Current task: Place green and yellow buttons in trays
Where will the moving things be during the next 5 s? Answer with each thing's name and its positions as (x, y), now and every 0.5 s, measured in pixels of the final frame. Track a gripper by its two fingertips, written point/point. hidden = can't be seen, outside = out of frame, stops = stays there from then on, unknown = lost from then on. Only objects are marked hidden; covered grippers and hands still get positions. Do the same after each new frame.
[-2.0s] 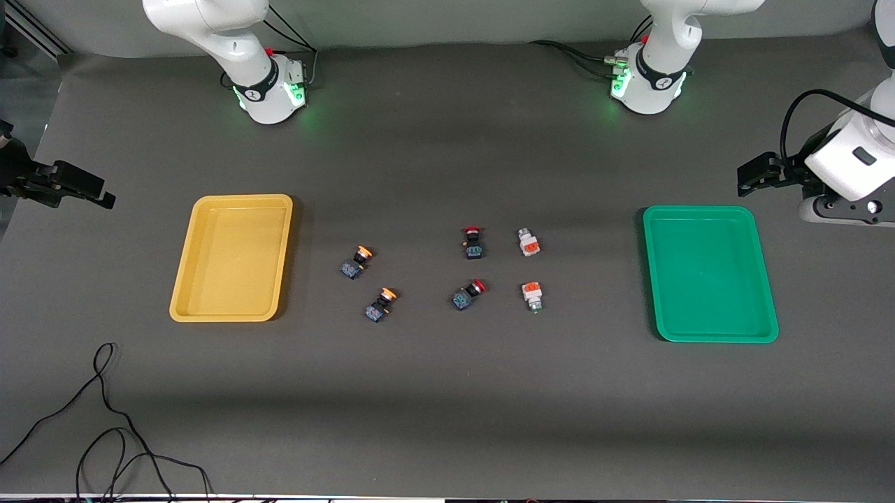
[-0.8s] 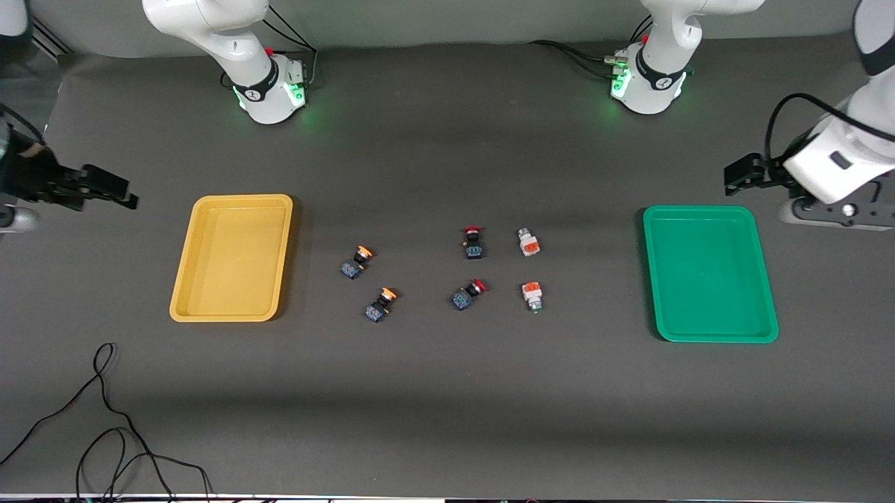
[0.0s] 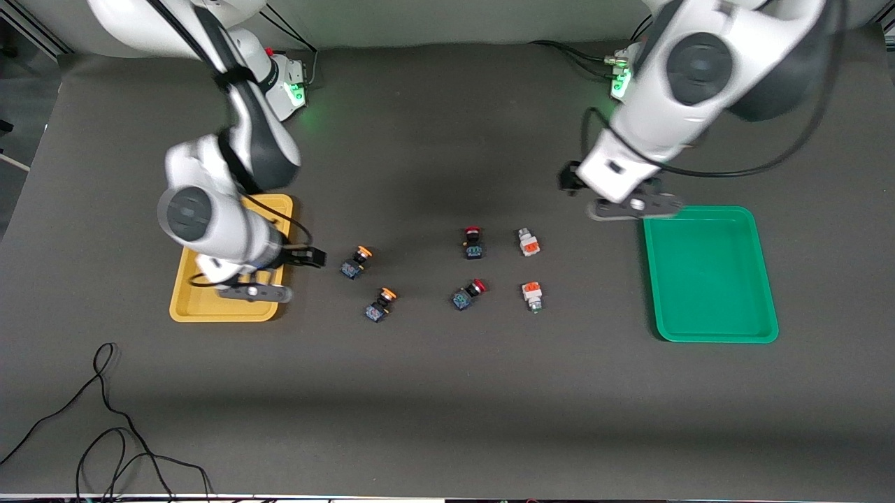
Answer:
yellow-capped black button: (357, 261) (357, 261) (356, 261) (346, 257) (308, 254) (253, 252) (212, 251) (218, 254) hidden (218, 254) (218, 254)
white and orange button: (527, 242) (527, 242) (527, 242) hidden hidden hidden hidden (698, 233) (682, 265) (681, 275) (681, 275)
robot's left gripper: (571, 191)/(621, 188) (519, 185)/(566, 179) (507, 216)/(546, 211) (505, 237)/(541, 231) (516, 246)/(542, 242) (525, 249)/(540, 246) (556, 233)/(574, 230) (685, 239)/(705, 238) (671, 268)/(687, 268) (672, 276)/(693, 276) (714, 270)/(760, 269)
robot's right gripper: (276, 261)/(317, 264) (328, 272)/(361, 284) (334, 268)/(365, 281) (344, 267)/(358, 274) (255, 252)/(272, 256) (166, 253)/(181, 254) (206, 257)/(220, 259) (198, 268)/(230, 274) (272, 295)/(306, 310) (346, 303)/(375, 328) (373, 298)/(401, 319)

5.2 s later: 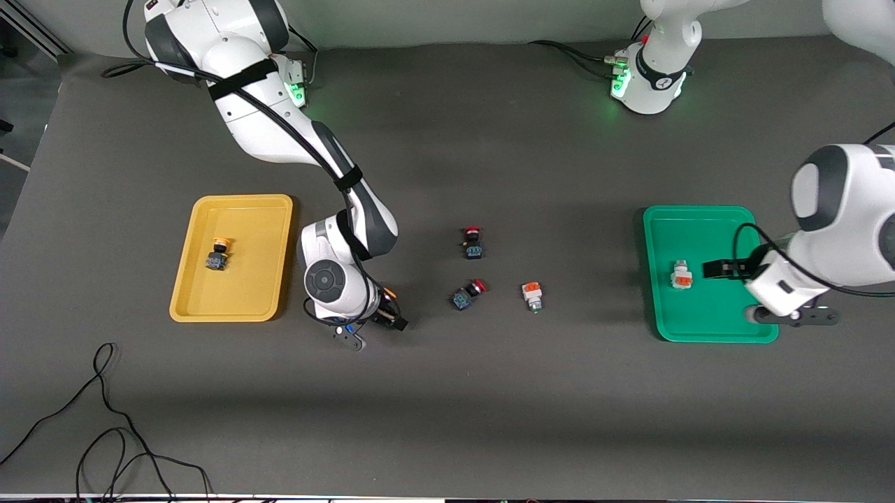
yellow-capped black button: (380, 305) (377, 304) (354, 299) (260, 266) (237, 244) (247, 244) (260, 249) stops
white and orange button: (531, 296) (531, 296) (531, 296) hidden hidden hidden (661, 263) (719, 271) (734, 278) (726, 279) (726, 279)
robot's left gripper: (708, 274)/(755, 274) (585, 272)/(631, 272) (519, 278)/(560, 271) (512, 295)/(548, 287) (516, 295)/(533, 290) (536, 286)/(553, 281) (629, 260)/(649, 257) (723, 264)/(742, 264) (725, 273)/(741, 274) (719, 275)/(752, 278) (787, 247)/(836, 250)
robot's right gripper: (370, 300)/(397, 320) (376, 310)/(389, 320) (347, 303)/(362, 312) (252, 273)/(268, 278) (224, 248)/(239, 251) (239, 247)/(262, 251) (211, 247)/(244, 250) (109, 217)/(152, 216) (107, 215)/(154, 217) (120, 211)/(168, 213) (128, 204)/(175, 207)

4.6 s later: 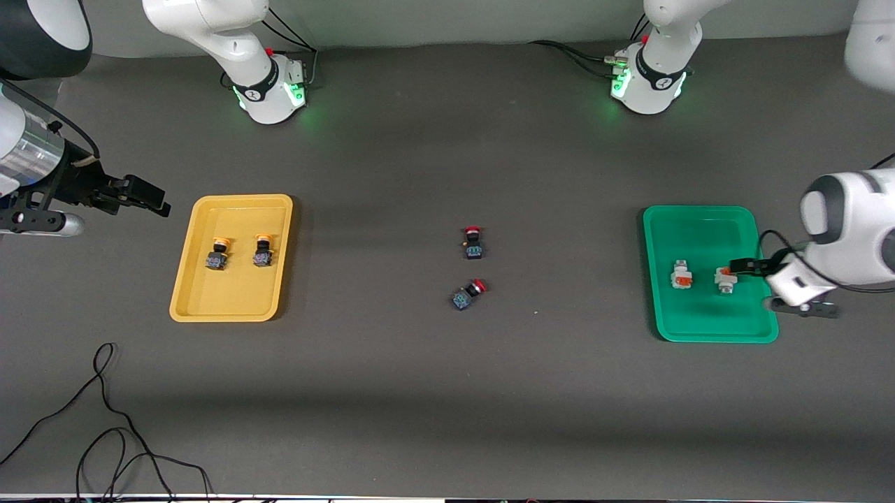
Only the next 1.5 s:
robot's left gripper: (731, 271)/(771, 276) (798, 232)/(849, 236) (772, 194)/(829, 199) (743, 181)/(801, 186)

